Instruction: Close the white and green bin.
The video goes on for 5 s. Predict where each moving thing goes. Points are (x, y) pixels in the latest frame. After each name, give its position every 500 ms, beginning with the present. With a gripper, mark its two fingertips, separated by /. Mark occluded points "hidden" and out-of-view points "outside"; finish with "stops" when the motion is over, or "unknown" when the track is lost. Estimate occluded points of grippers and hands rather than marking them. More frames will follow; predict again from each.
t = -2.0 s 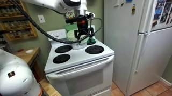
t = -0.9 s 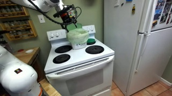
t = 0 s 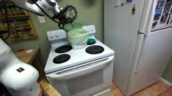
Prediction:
gripper: (73, 27)/(67, 31) (72, 23)/(67, 29) (70, 26)/(66, 31) (70, 25)/(67, 30) (68, 26)/(66, 31) (69, 26)/(66, 31) (69, 26)/(67, 31) (69, 26)/(67, 30) (69, 26)/(67, 30) (69, 28)/(68, 29) (69, 27)/(69, 28)

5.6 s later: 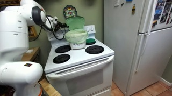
green bin lid: (75, 23) (75, 23) (75, 22) (75, 22) (76, 22) (76, 22) (76, 22) (76, 22) (76, 22) (76, 22) (76, 27)
gripper: (69, 26)/(68, 27) (68, 27)/(68, 27) (69, 26)/(68, 26) (69, 26)/(68, 26) (69, 26)/(69, 26) (69, 27)/(68, 26) (67, 27)/(66, 25) (67, 24)/(66, 22) (68, 22)/(67, 20) (68, 22)/(68, 18) (66, 24)/(68, 20)

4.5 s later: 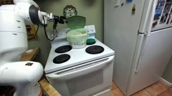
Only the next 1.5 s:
green bin lid: (76, 22) (76, 27) (77, 32) (77, 33)
gripper: (68, 22)/(68, 19) (66, 24)/(68, 20) (65, 26)/(68, 23) (64, 25)/(66, 21)

